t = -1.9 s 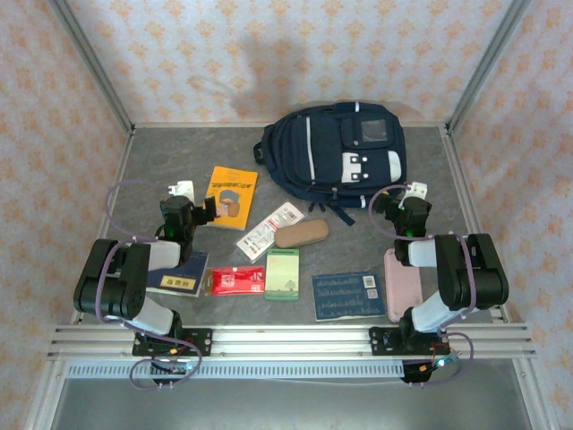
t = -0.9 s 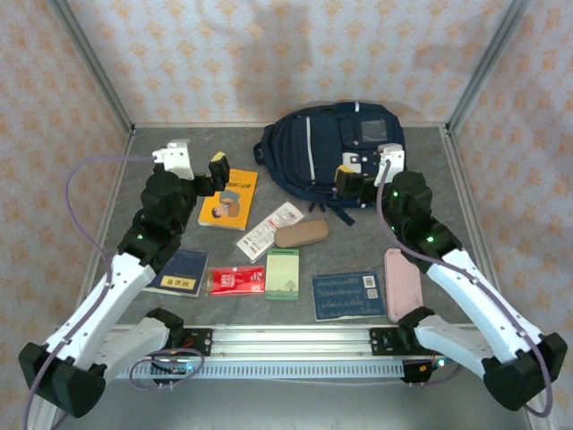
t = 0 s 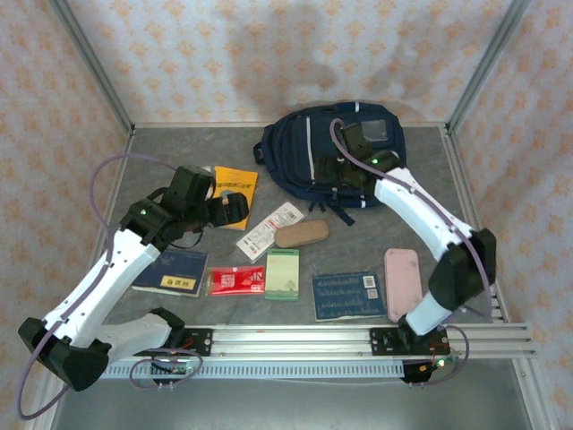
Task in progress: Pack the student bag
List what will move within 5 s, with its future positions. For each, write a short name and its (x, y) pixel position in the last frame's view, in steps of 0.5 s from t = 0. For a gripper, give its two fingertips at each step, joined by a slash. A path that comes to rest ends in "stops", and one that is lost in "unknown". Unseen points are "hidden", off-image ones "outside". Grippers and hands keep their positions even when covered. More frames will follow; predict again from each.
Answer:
navy backpack: (334, 154) (335, 154) (336, 155) (338, 158) (344, 172) (350, 186) (349, 191) (341, 191) (337, 192) (334, 194) (333, 195)
robot's left gripper: (208, 213)/(241, 205) (219, 219)/(248, 216) (220, 219)/(249, 219) (219, 217)/(245, 217) (226, 214)/(249, 217) (253, 217)/(276, 226) (266, 215)/(287, 225) (290, 228)/(304, 239) (291, 229)/(305, 243) (298, 229)/(311, 241) (301, 228)/(309, 235)
robot's right gripper: (323, 170)/(350, 173) (297, 160)/(319, 163) (292, 161)/(312, 160) (306, 157)/(306, 157) (336, 134)/(336, 134) (328, 160)/(328, 160) (322, 166)/(323, 166) (316, 166)/(316, 166) (314, 167)/(314, 167) (312, 170)/(313, 170) (311, 172)/(311, 172)

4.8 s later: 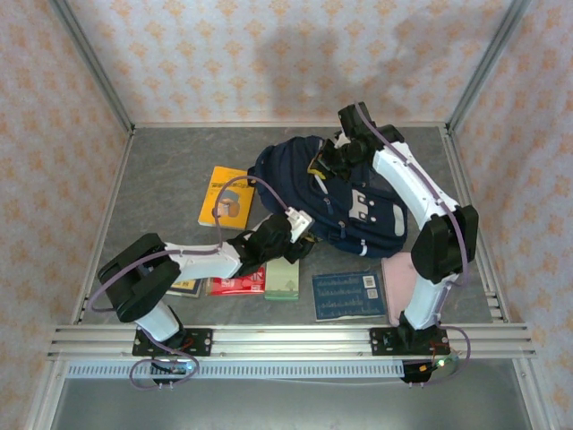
navy backpack: (333, 195) (333, 195) (336, 196) (338, 196) (339, 196) (340, 197) (340, 197) (340, 197) (340, 197) (341, 197) (345, 198)
robot's left gripper: (300, 229)/(311, 239) (304, 228)/(305, 230) (296, 224)/(296, 224) (291, 228)/(299, 233) (293, 224)/(307, 237) (283, 219)/(305, 247) (293, 231)/(312, 247) (311, 231)/(323, 242) (321, 231)/(325, 235) (317, 232)/(317, 232) (303, 227)/(303, 227)
robot's right gripper: (311, 172)/(311, 172) (311, 173)/(311, 173) (314, 175)/(314, 175) (316, 178)/(316, 178) (317, 178)/(317, 178) (319, 175)/(319, 175) (320, 177)/(320, 177) (319, 177)/(319, 177) (318, 178)/(318, 178) (320, 179)/(320, 179) (323, 181)/(323, 181)

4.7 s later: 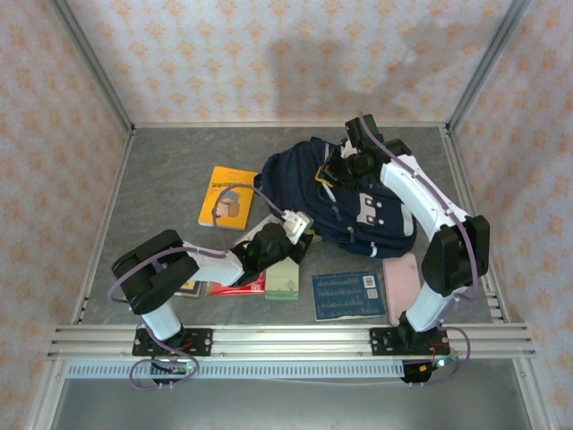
robot's left gripper: (312, 230)/(312, 230) (295, 225)/(295, 225) (290, 221)/(290, 221) (289, 224)/(289, 224) (274, 223)/(274, 223) (265, 221)/(265, 221) (265, 223)/(277, 227) (280, 226)/(292, 233) (289, 228)/(299, 235) (295, 230)/(295, 230) (289, 227)/(289, 227)
robot's right gripper: (320, 179)/(320, 179) (328, 183)/(328, 183) (319, 182)/(332, 185) (359, 223)/(363, 226) (345, 238)/(366, 245) (303, 198)/(332, 201) (310, 201)/(310, 201) (315, 194)/(315, 194) stops

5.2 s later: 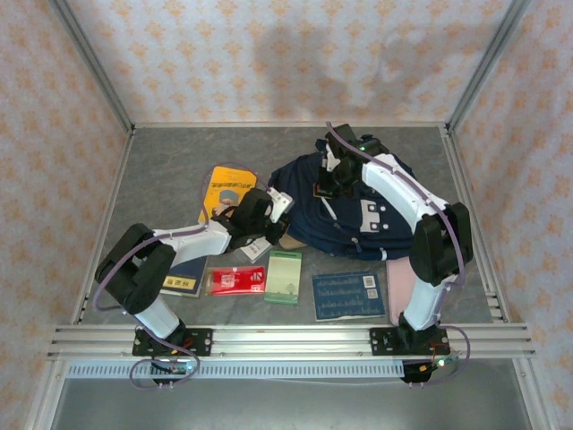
navy backpack: (346, 202) (347, 202) (356, 201) (356, 198) (350, 189) (353, 189) (354, 189) (355, 189) (355, 188) (356, 185) (360, 186)
tan glasses case: (304, 236) (303, 234) (304, 236) (305, 237) (310, 238) (311, 238) (312, 239) (312, 239) (312, 239) (313, 240) (317, 242)
robot's left gripper: (286, 222)/(286, 222) (282, 216)/(282, 216) (300, 221)/(300, 221) (307, 231)/(307, 231) (314, 232)/(314, 232) (318, 230)/(318, 230) (319, 231)/(319, 231) (320, 230)/(320, 230) (320, 230)/(320, 230) (318, 229)/(318, 229) (307, 217)/(307, 217)
robot's right gripper: (319, 194)/(319, 194) (318, 191)/(336, 193) (368, 246)/(368, 246) (379, 254)/(379, 254) (377, 209)/(384, 214) (351, 225)/(358, 253) (342, 223)/(341, 239) (350, 225)/(349, 238) (341, 227)/(340, 241) (340, 228)/(340, 228) (349, 229)/(349, 229)

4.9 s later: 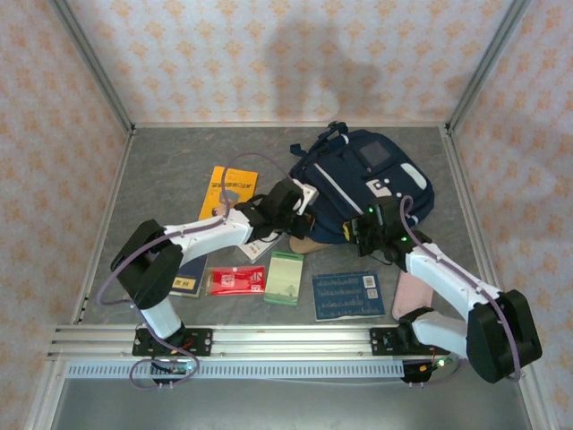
navy backpack: (360, 185) (362, 189) (369, 185) (370, 185) (369, 186) (369, 186) (370, 190) (370, 199) (365, 206) stops
robot's left gripper: (310, 220)/(310, 220) (299, 207)/(299, 207) (303, 196)/(303, 196) (305, 190)/(305, 190) (307, 190)/(307, 190) (307, 191)/(307, 191) (314, 181)/(314, 181) (317, 205)/(317, 205) (303, 194)/(303, 194) (304, 187)/(304, 187) (311, 178)/(311, 178)
robot's right gripper: (346, 229)/(346, 229) (357, 225)/(357, 225) (367, 219)/(367, 219) (359, 204)/(372, 208) (326, 206)/(340, 199) (323, 198)/(323, 198) (336, 185)/(336, 185) (347, 207)/(347, 207) (345, 214)/(345, 214) stops

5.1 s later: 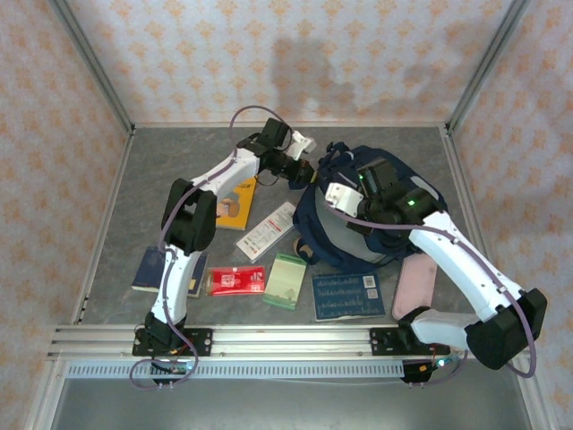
navy backpack: (366, 207) (364, 204) (362, 189) (368, 182) (367, 182) (368, 183) (369, 183) (369, 184) (368, 184) (359, 185) (344, 189)
tan glasses case: (321, 244) (321, 244) (321, 244) (321, 244) (322, 244) (323, 244) (325, 244) (316, 226) (300, 198) (304, 171) (318, 164)
robot's left gripper: (312, 177)/(313, 177) (291, 154)/(303, 155) (260, 140)/(278, 139) (272, 215)/(298, 233) (300, 231)/(317, 257) (310, 238)/(321, 258) (313, 241)/(319, 252) (308, 222)/(319, 235) (286, 214)/(301, 224) (294, 184)/(311, 184) (315, 174)/(329, 169)
robot's right gripper: (347, 212)/(347, 212) (350, 192)/(350, 192) (355, 163)/(355, 163) (352, 152)/(352, 152) (353, 153)/(353, 153) (355, 158)/(355, 158) (356, 160)/(356, 160) (361, 156)/(361, 156) (356, 161)/(356, 161) (342, 156)/(342, 156) (332, 145)/(332, 145)

